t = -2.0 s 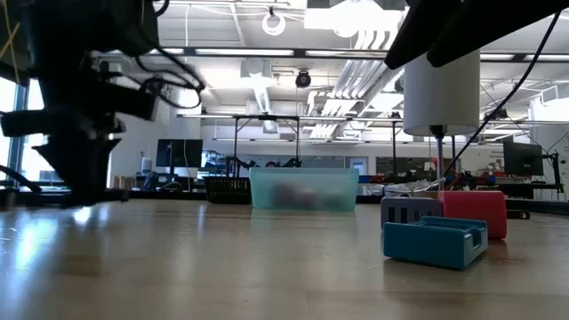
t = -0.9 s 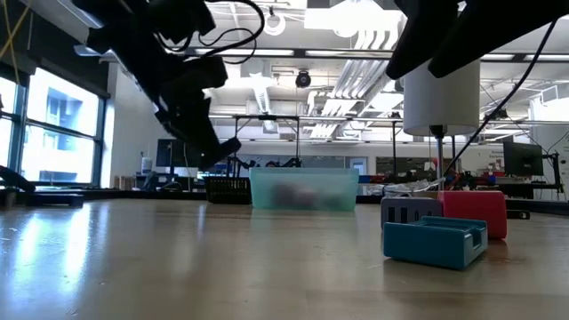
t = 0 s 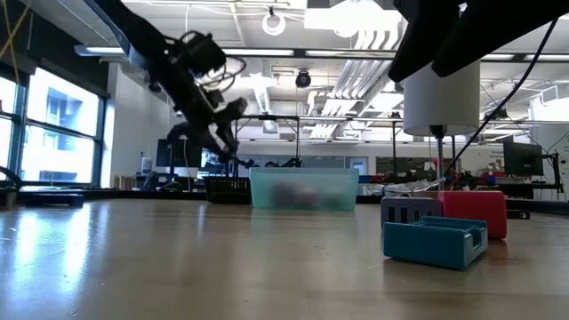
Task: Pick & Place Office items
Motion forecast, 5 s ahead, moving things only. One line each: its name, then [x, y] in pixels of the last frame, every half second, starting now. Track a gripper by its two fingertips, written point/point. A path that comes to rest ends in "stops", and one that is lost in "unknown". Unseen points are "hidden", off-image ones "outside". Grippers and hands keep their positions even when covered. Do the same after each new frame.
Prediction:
slim black office item: [227, 156] [232, 169] hidden hidden hidden hidden hidden hidden hidden hidden hidden
robot's left gripper: [224, 151]/[234, 148] [228, 167]/[239, 163] [230, 163]/[246, 157] [254, 118]/[265, 115] [250, 78]/[252, 64] [134, 107]/[103, 97] [72, 108]/[44, 80] [56, 29]/outside outside outside outside

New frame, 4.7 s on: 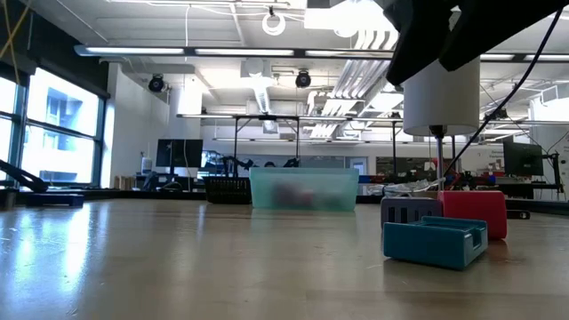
robot's left gripper: outside outside outside outside outside outside outside [8, 161]/outside outside outside outside
robot's right gripper: [437, 69]/[391, 83] [433, 67]/[388, 84] [449, 63]/[398, 85] [450, 62]/[398, 85] [450, 63]/[398, 85] [449, 62]/[397, 85] [449, 62]/[397, 85] [440, 50]/[386, 73] outside outside outside

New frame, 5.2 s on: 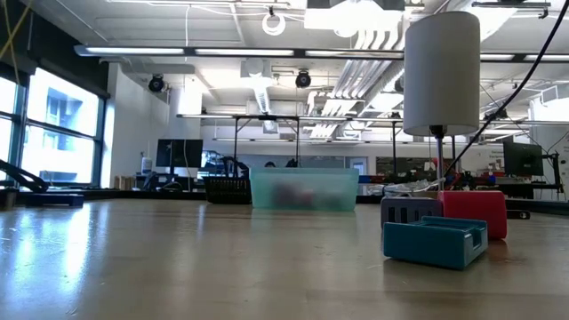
small dark grey item: hidden hidden hidden hidden hidden hidden hidden [319, 151] [312, 182] [306, 189] [306, 189]
robot's right gripper: outside outside outside outside outside [355, 50]/[358, 44] [342, 123]/[347, 118] [314, 162]/[320, 159] [310, 171]/[326, 163] [305, 113]/[325, 105] [327, 28]/[328, 49]

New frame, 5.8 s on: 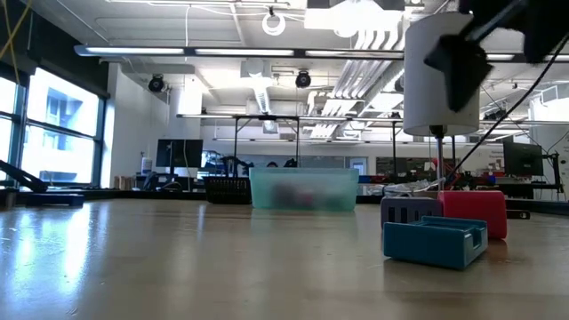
red plug adapter: [473, 214] [473, 214] [473, 214] [473, 214] [472, 191] [471, 139] [469, 56] hidden [427, 5] [428, 7] [432, 10]
robot's left gripper: outside outside outside outside outside outside outside/[294, 4] outside/[330, 24] outside outside outside
robot's right gripper: [519, 67]/[451, 110] [522, 141]/[458, 171] [475, 157]/[435, 178] [490, 226]/[447, 230] [469, 231]/[455, 233] [477, 159]/[463, 162] [463, 22]/[439, 45] outside outside outside outside

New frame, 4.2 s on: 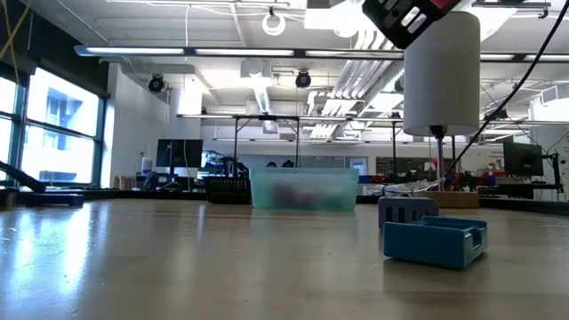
red plug adapter: [427, 5] [430, 8] [432, 9] [427, 5] [427, 3] hidden hidden hidden [368, 4] [311, 26] [296, 88]
robot's left gripper: outside outside outside outside outside outside outside outside outside outside [299, 107]/[303, 108]
robot's right gripper: outside outside outside outside outside outside outside outside/[356, 3] outside/[363, 32] outside/[394, 28] outside/[412, 18]

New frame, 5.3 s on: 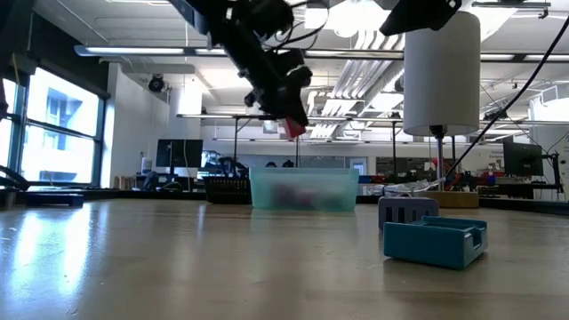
red plug adapter: [293, 125] [287, 150] [289, 162] [287, 185] [288, 188] [289, 191] stops
robot's left gripper: [297, 123]/[305, 123] [285, 145]/[295, 145] [286, 159]/[296, 157] [285, 172]/[301, 170] [303, 118]/[317, 117] [244, 41]/[229, 14] [128, 50]/[69, 17] [150, 82]/[104, 77] [173, 96]/[150, 104] [164, 106]/[136, 106] [105, 97]/[89, 91]
robot's right gripper: outside/[384, 31] outside outside outside outside outside/[410, 20] outside/[425, 14] outside/[355, 10] outside [317, 34]/[302, 54] [312, 35]/[301, 60]

